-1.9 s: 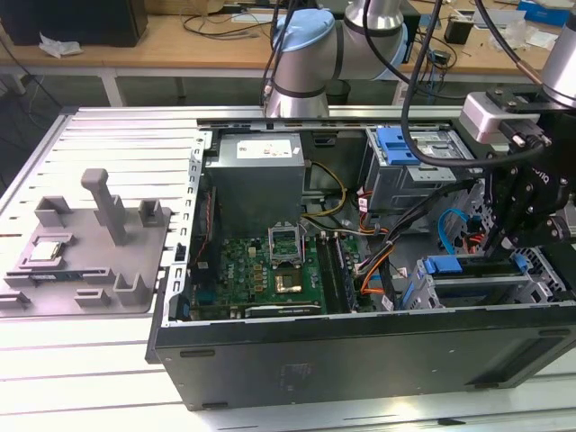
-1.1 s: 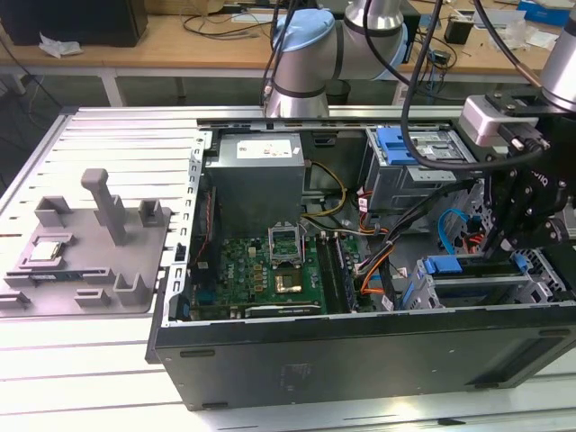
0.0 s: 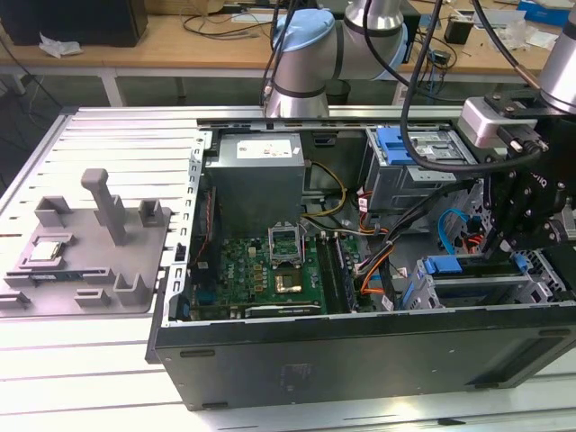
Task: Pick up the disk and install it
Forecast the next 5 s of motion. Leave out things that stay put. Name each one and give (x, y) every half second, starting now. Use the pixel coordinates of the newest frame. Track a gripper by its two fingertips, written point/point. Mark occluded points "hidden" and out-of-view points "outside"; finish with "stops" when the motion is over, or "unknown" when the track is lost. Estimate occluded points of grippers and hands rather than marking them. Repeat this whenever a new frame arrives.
gripper: (490, 253)/(493, 257) (490, 253)/(493, 257) (490, 253)/(493, 257) (489, 247)/(497, 261) (490, 245)/(499, 259) (494, 233)/(503, 246) (493, 221)/(502, 234) (493, 206)/(502, 219) stops

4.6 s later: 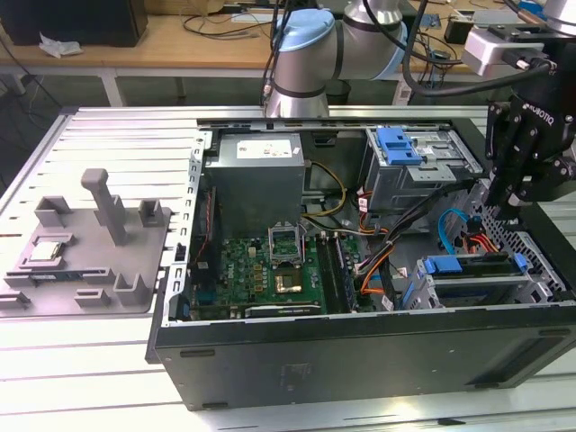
gripper: (493, 206)/(502, 218) (493, 206)/(502, 218) (494, 208)/(503, 220) (486, 207)/(496, 218) (481, 206)/(491, 217) (477, 208)/(486, 219) (475, 210)/(484, 221) (475, 213)/(484, 223) (474, 215)/(483, 226) stops

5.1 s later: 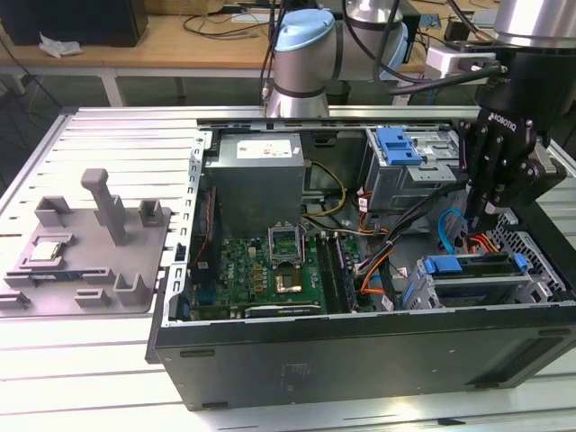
gripper: (472, 218)/(482, 229) (472, 220)/(481, 230) (475, 223)/(478, 226) (475, 224)/(478, 228) (476, 226)/(479, 229) (477, 226)/(480, 229) (479, 228)/(482, 231) (481, 230)/(484, 234) (485, 233)/(487, 237) stops

